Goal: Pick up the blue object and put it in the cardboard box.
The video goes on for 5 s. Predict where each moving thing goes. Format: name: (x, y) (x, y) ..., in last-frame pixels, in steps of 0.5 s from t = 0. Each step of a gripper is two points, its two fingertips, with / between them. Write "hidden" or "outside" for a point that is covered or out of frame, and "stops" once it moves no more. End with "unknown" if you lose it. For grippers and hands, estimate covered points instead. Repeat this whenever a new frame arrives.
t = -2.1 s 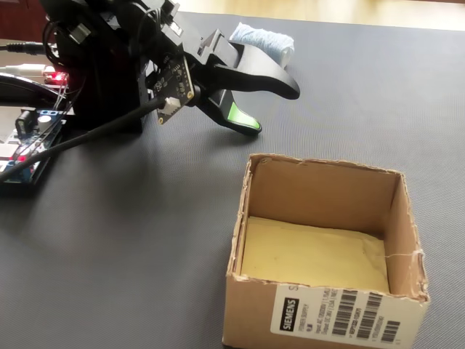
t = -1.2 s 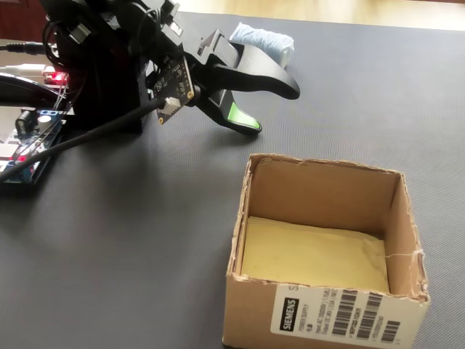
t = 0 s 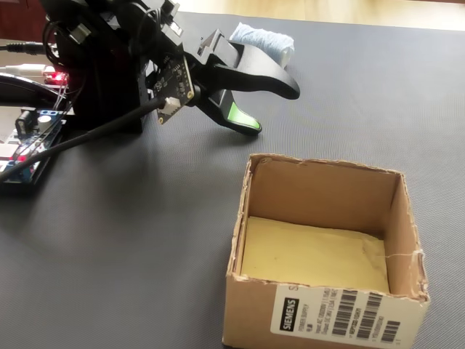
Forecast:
light blue yarn spool: (262, 47) (262, 47) (262, 47) (262, 47) (262, 47) (262, 47) (262, 47) (262, 47) (265, 47) (270, 46) (279, 45)
black robot gripper: (260, 130)/(297, 95) (260, 130)/(297, 95) (260, 130)/(297, 95) (256, 107)/(291, 65) (245, 89)/(272, 42) (240, 79)/(266, 31) (249, 59)/(282, 14) (244, 56)/(278, 19) (241, 62)/(275, 31) (247, 62)/(278, 34) (258, 59)/(289, 33)

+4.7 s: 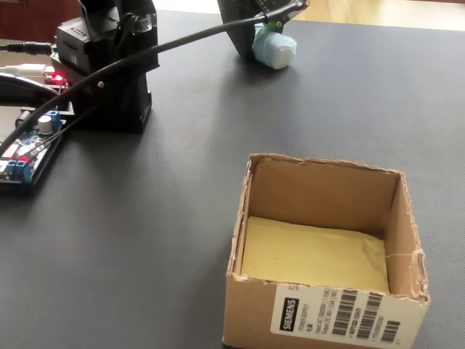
light blue yarn spool: (272, 46) (284, 45) (296, 44) (320, 58) (343, 71) (347, 117) (339, 184) (331, 251) (324, 257) (320, 250) (319, 250)
black robot gripper: (250, 60)/(279, 35) (264, 59)/(296, 31) (278, 57)/(312, 27) (292, 69)/(338, 45) (307, 82)/(364, 64) (314, 109)/(367, 95) (316, 147)/(356, 134) (318, 184)/(344, 173) (351, 127)/(384, 91) (374, 59)/(412, 2) (332, 57)/(354, 6)

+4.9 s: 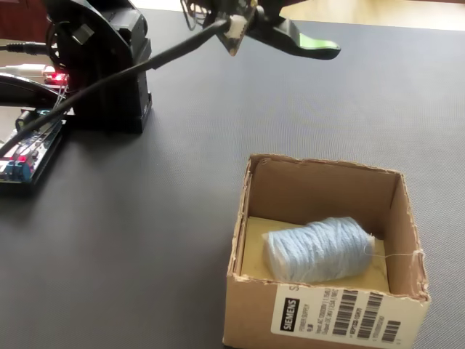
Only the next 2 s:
black robot gripper: (339, 50)/(359, 0) (307, 84)/(333, 32) (283, 108)/(314, 58) (272, 118)/(305, 72) (261, 129)/(297, 87)

